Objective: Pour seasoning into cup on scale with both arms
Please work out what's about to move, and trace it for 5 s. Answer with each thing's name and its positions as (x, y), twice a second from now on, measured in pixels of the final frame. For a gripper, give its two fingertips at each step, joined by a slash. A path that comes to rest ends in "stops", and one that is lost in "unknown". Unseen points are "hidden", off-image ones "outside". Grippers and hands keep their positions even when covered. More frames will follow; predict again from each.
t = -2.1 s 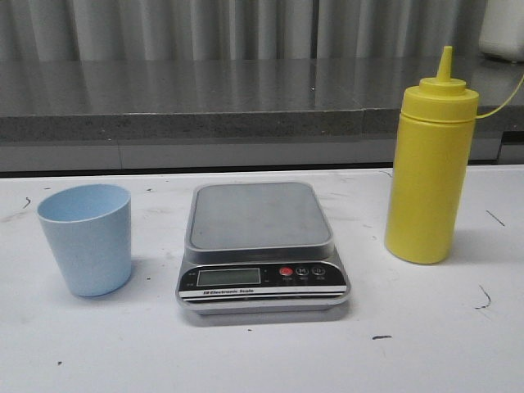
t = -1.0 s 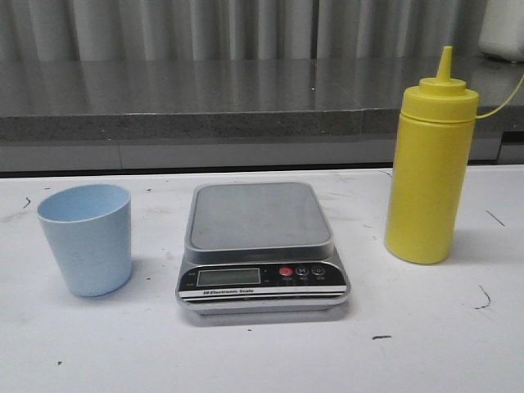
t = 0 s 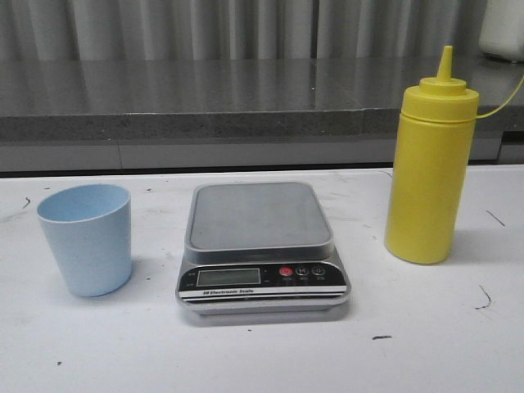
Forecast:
light blue cup: (87, 239) (87, 239) (87, 239) (87, 239) (87, 239) (87, 238) (115, 186) (250, 158) (267, 175) stops
robot's left gripper: outside outside outside outside (30, 183)/(84, 186) (64, 227)/(84, 229) (99, 173)/(101, 173) (229, 149)/(231, 149) (230, 168)/(255, 171) (196, 87)/(234, 90) (135, 11)/(135, 11)

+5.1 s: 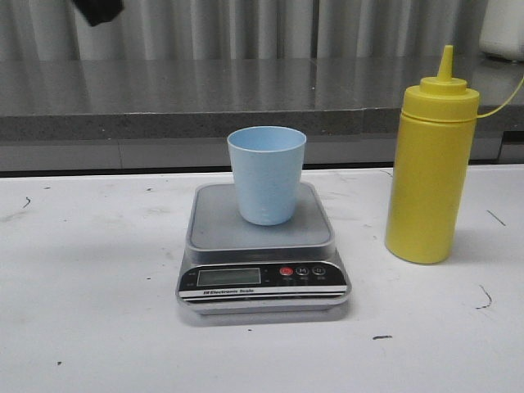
yellow squeeze bottle: (431, 167) (431, 167) (431, 167) (431, 167) (431, 167) (431, 167) (431, 167) (431, 167) (431, 167) (431, 167) (426, 135)
robot's left gripper: (100, 15)/(100, 15) outside outside stops
robot's right gripper: outside outside outside outside outside (483, 200)/outside (438, 245)/(499, 238) (412, 250)/(469, 246) (399, 218)/(454, 219) (379, 202)/(431, 204) (381, 198)/(427, 196)

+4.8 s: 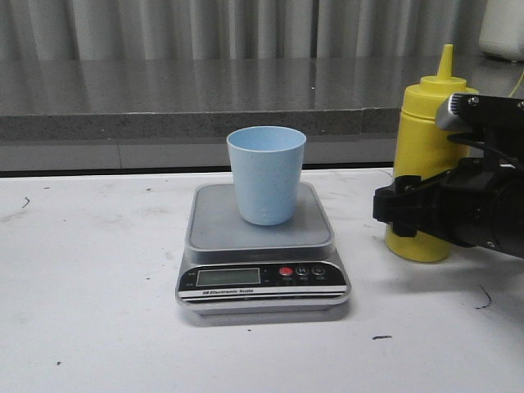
yellow squeeze bottle: (431, 167) (420, 92) (370, 46) (354, 26) (365, 18) (392, 28) (409, 51) (415, 82) (423, 122) (431, 161) (433, 166)
robot's right gripper: (380, 200)/(427, 202) (377, 135)/(422, 114) (358, 81)/(379, 33) (359, 30)/outside (359, 33)/outside (378, 83)/(422, 67) (373, 90)/(418, 90) (373, 133)/(422, 128) (383, 186)/(432, 184) (378, 186)/(433, 182) (382, 196)/(441, 187)

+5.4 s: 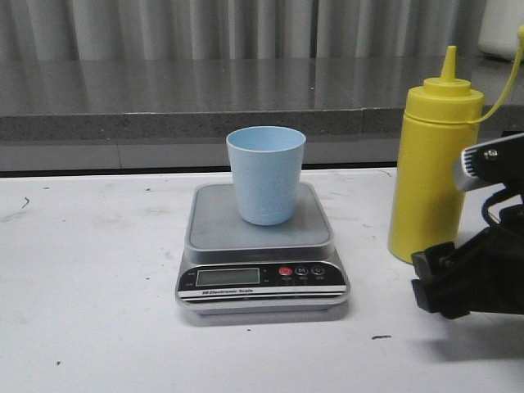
robot's right gripper: (424, 261)/(487, 245) (487, 272)/(500, 269) outside outside stops

